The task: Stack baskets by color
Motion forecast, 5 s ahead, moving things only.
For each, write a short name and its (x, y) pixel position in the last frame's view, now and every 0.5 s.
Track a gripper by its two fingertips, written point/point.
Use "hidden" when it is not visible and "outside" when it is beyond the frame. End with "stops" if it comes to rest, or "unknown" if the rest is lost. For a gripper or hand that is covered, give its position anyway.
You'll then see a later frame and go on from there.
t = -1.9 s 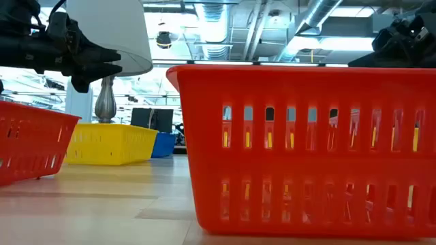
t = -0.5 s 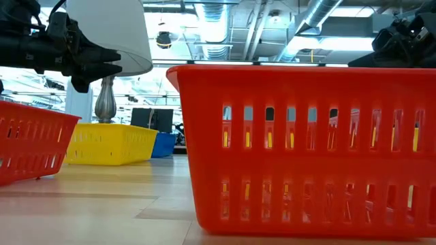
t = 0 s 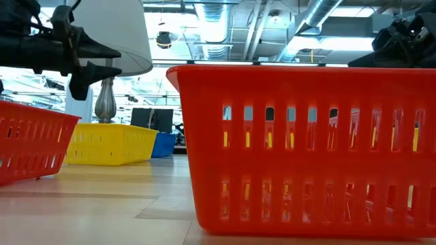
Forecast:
yellow plastic basket: (378, 146) (378, 146) (378, 146) (378, 146) (378, 146) (378, 146) (378, 146) (349, 136) (313, 124) (290, 123) (277, 129)
robot's left gripper: (121, 72)/(121, 58) (121, 74)/(122, 58) (122, 70)/(122, 52) outside outside (103, 8)/outside stops
robot's right gripper: (348, 65)/(338, 82) (344, 61)/(338, 85) (338, 57)/(336, 81) outside (375, 48)/(396, 59) (407, 112)/outside (406, 139)/outside (402, 143)/(404, 143) (308, 77)/(309, 77) (275, 103)/(277, 104) (283, 122)/(286, 124)

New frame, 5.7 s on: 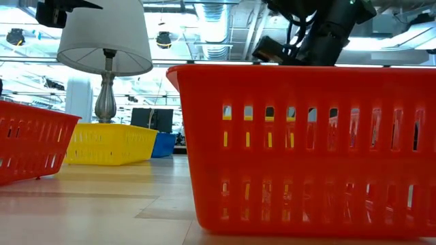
yellow plastic basket: (108, 144) (108, 144) (108, 144) (108, 144) (108, 144) (108, 144) (38, 145) stops
yellow plastic basket: (258, 138) (257, 139) (257, 139) (256, 140) (256, 140) (256, 140) (248, 133) (248, 136) (248, 140) stops
robot's left gripper: (103, 10)/outside (103, 10)/outside (103, 11)/outside (102, 13)/outside (102, 13)/outside (102, 13)/outside (102, 13)/outside (73, 31)/(81, 14) (44, 81)/(60, 71) (51, 96)/(61, 92) (49, 118)/(49, 118)
robot's right gripper: (275, 115)/(289, 123) (267, 76)/(282, 88) (197, 41)/(207, 55) (158, 75)/(169, 86) (142, 98)/(159, 112) (143, 111)/(162, 125) (136, 130)/(152, 142) (126, 80)/(138, 92) (206, 21)/(216, 30) outside outside

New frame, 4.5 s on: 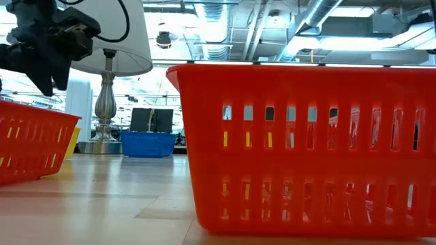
yellow plastic basket: (35, 146) (35, 146) (65, 145) (104, 145) (139, 144) stops
robot's left gripper: (52, 95)/(63, 91) (50, 116)/(50, 116) (96, 146)/(96, 146) (171, 125)/(171, 125) (142, 28)/(142, 28) (80, 58)/(86, 55) (81, 63)/(90, 58) stops
robot's right gripper: outside outside outside outside (231, 12)/(241, 21) (200, 56)/(211, 64) (186, 104)/(199, 112) (180, 108)/(193, 116) (191, 126)/(205, 132) (168, 115)/(190, 128) (165, 123)/(184, 134)

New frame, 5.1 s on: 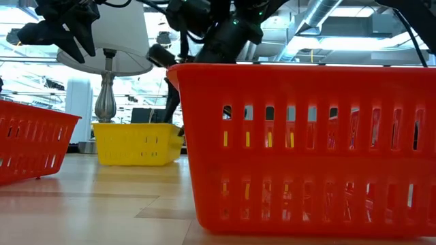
yellow plastic basket: (138, 144) (170, 108) (203, 72) (254, 106) (255, 126) (252, 133) (250, 135) stops
robot's left gripper: (84, 62)/(92, 57) (84, 62)/(93, 57) (96, 58)/(104, 52) (104, 55)/(112, 49) stops
robot's right gripper: (163, 123)/(180, 134) (170, 132)/(172, 133) (228, 62)/(228, 63) (282, 88)/(283, 88) (286, 118)/(287, 118) (260, 115)/(262, 117) (257, 111)/(269, 119) (270, 82)/(284, 91) (329, 100)/(342, 99) (344, 125)/(362, 123) (350, 145)/(363, 145)

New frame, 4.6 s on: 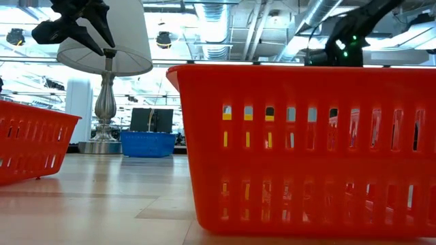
blue plastic basket: hidden hidden hidden (251, 120) (240, 125) hidden hidden hidden hidden hidden hidden
robot's left gripper: (103, 55)/(112, 48) (103, 55)/(112, 48) (103, 55)/(112, 49) (104, 55)/(113, 48) (105, 55)/(113, 48) (105, 55)/(113, 48) (105, 55)/(114, 48) (105, 54)/(114, 48) (102, 49)/(110, 41) (99, 45)/(107, 37) (99, 45)/(107, 37)
robot's right gripper: (347, 132)/(365, 130) (352, 145)/(358, 145) (313, 110)/(313, 110) (264, 108)/(264, 108) (248, 119)/(249, 119) (253, 124)/(254, 124) (251, 121)/(260, 125) (206, 68)/(216, 77) (136, 35)/(143, 48) (150, 101)/(160, 108) (167, 115)/(185, 122)

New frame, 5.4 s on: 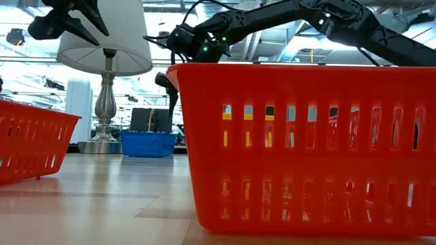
robot's left gripper: (99, 45)/(107, 38) (99, 45)/(107, 38) (99, 45)/(106, 37) (99, 45)/(106, 37) (98, 45)/(105, 37) (99, 45)/(107, 38) (99, 69)/(105, 66) (133, 97)/(133, 97) (137, 125)/(137, 125) (145, 140)/(145, 140) (144, 118)/(144, 118)
robot's right gripper: (168, 114)/(186, 121) (165, 117)/(183, 124) (161, 120)/(178, 128) (155, 135)/(170, 142) (161, 113)/(178, 120) (210, 117)/(224, 118) (212, 77)/(226, 81) (260, 29)/(261, 29) (262, 17)/(263, 17) stops

